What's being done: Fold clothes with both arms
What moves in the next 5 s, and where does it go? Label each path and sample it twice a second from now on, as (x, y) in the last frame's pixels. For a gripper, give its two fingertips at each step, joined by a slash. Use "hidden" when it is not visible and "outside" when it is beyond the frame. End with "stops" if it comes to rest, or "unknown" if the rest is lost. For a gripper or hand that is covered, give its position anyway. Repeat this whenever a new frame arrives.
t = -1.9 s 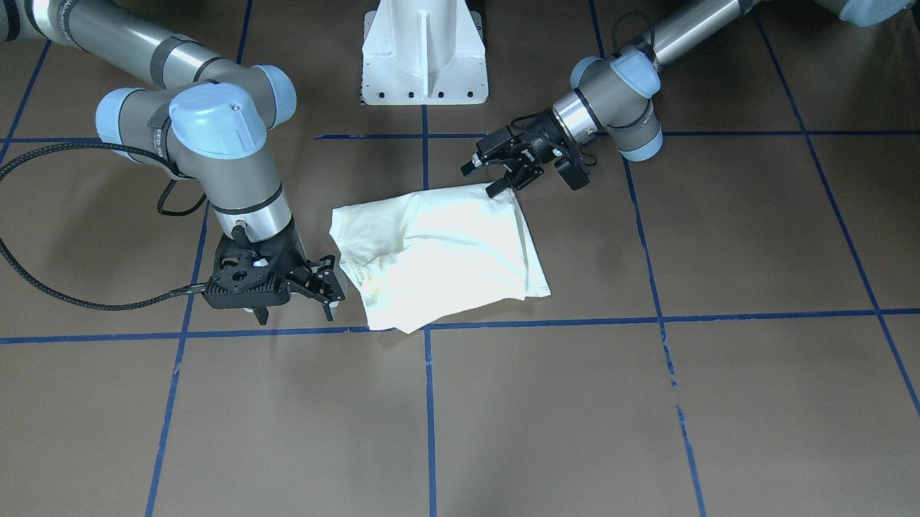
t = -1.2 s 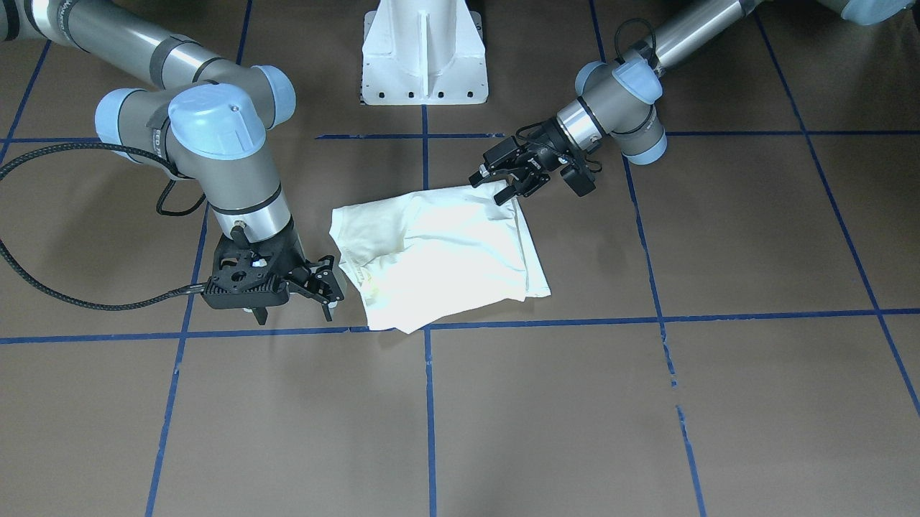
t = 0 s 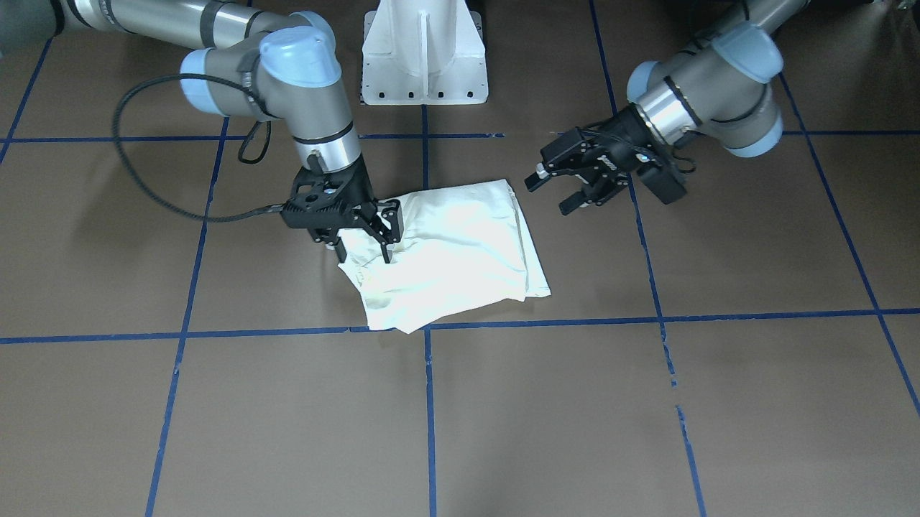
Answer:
robot's left gripper: (555, 211)/(524, 188) (581, 216)/(549, 193) (585, 217)/(552, 193) (588, 218)/(556, 195) (590, 217)/(557, 194) (589, 217)/(557, 194) (587, 230)/(553, 213) (561, 284)/(523, 282) (547, 294)/(518, 295) (525, 287)/(513, 287) (528, 291)/(527, 291)
robot's right gripper: (389, 261)/(343, 261) (390, 252)/(361, 250) (384, 264)/(359, 262) (373, 271)/(372, 271) (375, 301)/(375, 301) (378, 320)/(371, 318) (360, 340)/(316, 333) (275, 339)/(211, 341) (241, 336)/(175, 339) stops

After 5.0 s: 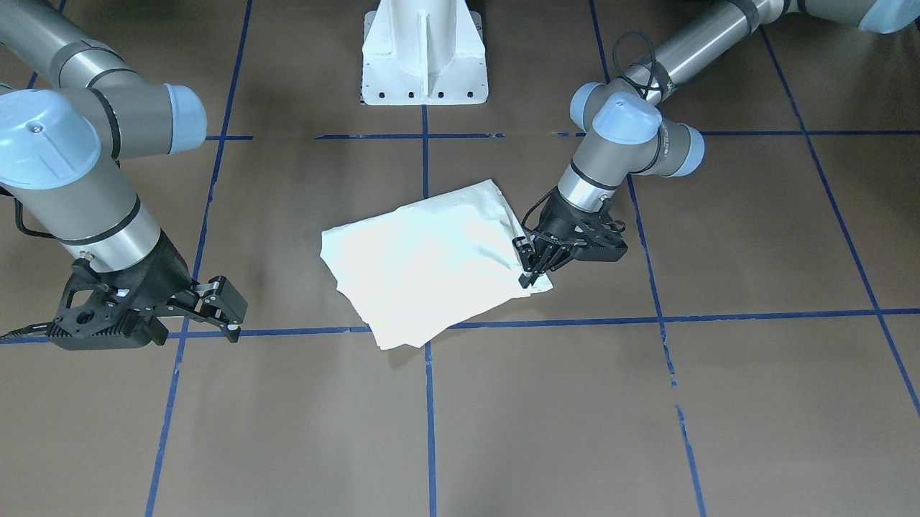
white folded garment: (436, 263) (451, 280) (466, 298) (473, 306) stops
robot's left gripper: (529, 292)/(528, 292) (532, 338)/(531, 338) (553, 362)/(552, 362) (584, 363)/(564, 362) (722, 352)/(662, 337) outside/(875, 297) outside outside outside outside outside
robot's right gripper: (236, 337)/(169, 340) (234, 337)/(168, 340) (234, 337)/(168, 340) (231, 337)/(164, 341) (118, 349)/(39, 359) outside outside outside outside outside outside

